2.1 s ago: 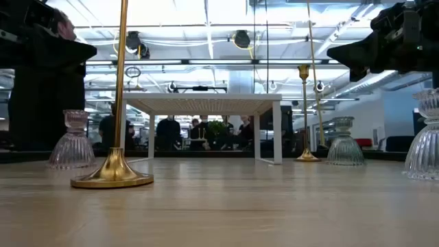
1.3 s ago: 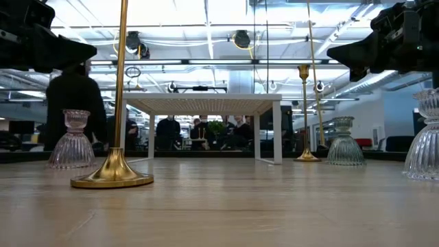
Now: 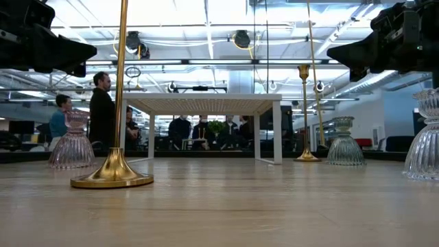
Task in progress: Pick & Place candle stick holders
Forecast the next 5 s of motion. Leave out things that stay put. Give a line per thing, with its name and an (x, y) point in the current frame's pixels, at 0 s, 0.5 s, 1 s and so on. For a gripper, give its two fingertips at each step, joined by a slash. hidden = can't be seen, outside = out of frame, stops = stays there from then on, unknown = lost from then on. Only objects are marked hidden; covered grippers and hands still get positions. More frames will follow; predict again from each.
tall brass candlestick holder: (305, 113) (305, 113) (305, 113) (305, 113) (305, 113) (305, 113) (305, 113) (305, 113) (301, 107) (295, 98) (289, 90)
robot's left gripper: (96, 52)/(93, 51) (96, 52)/(93, 51) (96, 52)/(93, 51) (99, 55)/(97, 54) (101, 55)/(99, 54) (105, 39)/(103, 38) (109, 32)/(104, 27) (115, 31)/(112, 24) (124, 41)/(123, 35) stops
robot's right gripper: (331, 62)/(331, 62) (331, 62)/(331, 62) (331, 62)/(331, 62) (331, 59)/(331, 59) (331, 45)/(331, 45) (319, 64)/(319, 68) (311, 84)/(317, 87) (302, 83)/(308, 86) (296, 92)/(300, 93) (296, 93)/(297, 93) (279, 72)/(279, 72)

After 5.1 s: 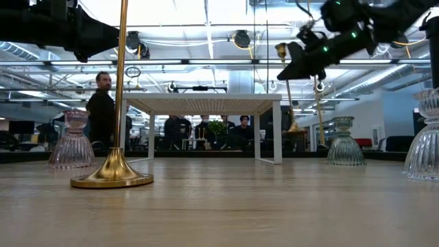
tall brass candlestick holder: (288, 89) (270, 44) (254, 51) (243, 60) (239, 63) stops
robot's left gripper: (124, 43)/(124, 36) (124, 43)/(124, 36) (124, 42)/(124, 35) (124, 42)/(124, 35) (124, 42)/(123, 35) (124, 43)/(123, 36) (124, 39)/(121, 31) (126, 40)/(117, 29) (130, 47)/(114, 35) (136, 44)/(113, 27) (144, 39)/(116, 21)
robot's right gripper: (278, 69)/(278, 69) (260, 23)/(260, 24) (241, 49)/(241, 49) (236, 50)/(236, 50) (235, 53)/(236, 53) (233, 53)/(238, 56) (244, 42)/(250, 47) (264, 40)/(267, 45) (274, 40)/(272, 46) (275, 36)/(272, 43) (275, 36)/(272, 43)

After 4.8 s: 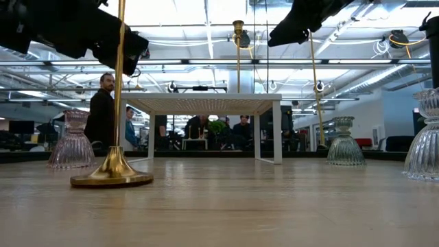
tall brass candlestick holder: (118, 71) (120, 71) (137, 48) (197, 17) (209, 15) (198, 36) (197, 55) (198, 60) stops
robot's left gripper: (145, 45)/(118, 29) (143, 32)/(123, 19) (144, 5)/(140, 1) outside outside (197, 25)/(197, 24) (198, 45)/(198, 45) (202, 51)/(202, 51) (200, 54)/(202, 53) (197, 60)/(201, 58) (184, 43)/(188, 39)
robot's right gripper: (275, 36)/(272, 43) (275, 36)/(272, 43) (275, 36)/(272, 43) (275, 36)/(272, 43) (276, 38)/(273, 45) (276, 38)/(273, 44) (276, 38)/(273, 44) (276, 38)/(273, 44) (277, 38)/(273, 44) (296, 21)/(288, 29) (358, 1)/(338, 18)

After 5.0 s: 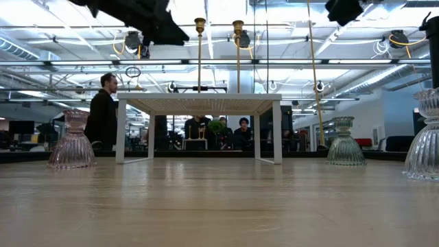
short brass candlestick holder: hidden hidden hidden hidden hidden hidden hidden (378, 4) (305, 16) (262, 38) (260, 38)
robot's left gripper: (184, 43)/(188, 39) (184, 25)/(186, 19) (185, 23)/(187, 17) (186, 19)/(188, 12) (187, 15)/(189, 8) (187, 16)/(189, 9) (188, 13)/(190, 6) (190, 4)/outside outside (220, 20)/(222, 8) (250, 45)/(255, 34)
robot's right gripper: (358, 1)/(338, 18) outside outside outside outside outside outside outside outside (247, 25)/(247, 25) (248, 27)/(248, 27)

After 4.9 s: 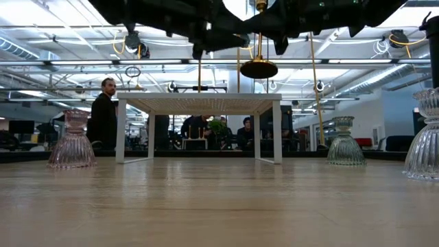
short brass candlestick holder: (260, 38) (260, 38) (258, 30) (257, 31) (257, 32) (225, 21) (186, 7) (155, 14) (156, 48) (160, 62) (162, 71)
robot's left gripper: (246, 42)/(251, 32) (255, 43)/(261, 32) (257, 37)/(261, 26) (262, 36)/(263, 33) (262, 33)/(262, 32) (253, 22)/(253, 21) outside (158, 7)/(158, 6) (160, 55)/(160, 55) (170, 81)/(170, 81) (169, 86)/(170, 86)
robot's right gripper: (248, 27)/(248, 27) (248, 27)/(248, 27) (247, 16)/(247, 16) (245, 19)/(245, 19) (245, 20)/(245, 22) (261, 5)/(257, 15) (268, 14)/(262, 25) stops

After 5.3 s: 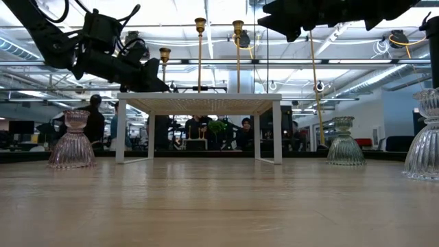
pink glass candlestick holder: (73, 140) (73, 140) (73, 140) (73, 140) (73, 140) (73, 140) (71, 140) (73, 136) (84, 115) (94, 94) (103, 78)
robot's left gripper: (169, 89)/(170, 89) (166, 87)/(172, 85) (156, 71)/(160, 66) (134, 82)/(131, 77) (105, 95)/(98, 90) (86, 111)/(76, 108) (83, 113)/(72, 110) (88, 132)/(79, 129) (88, 129)/(83, 127) (100, 100)/(96, 93) (118, 64)/(115, 56)

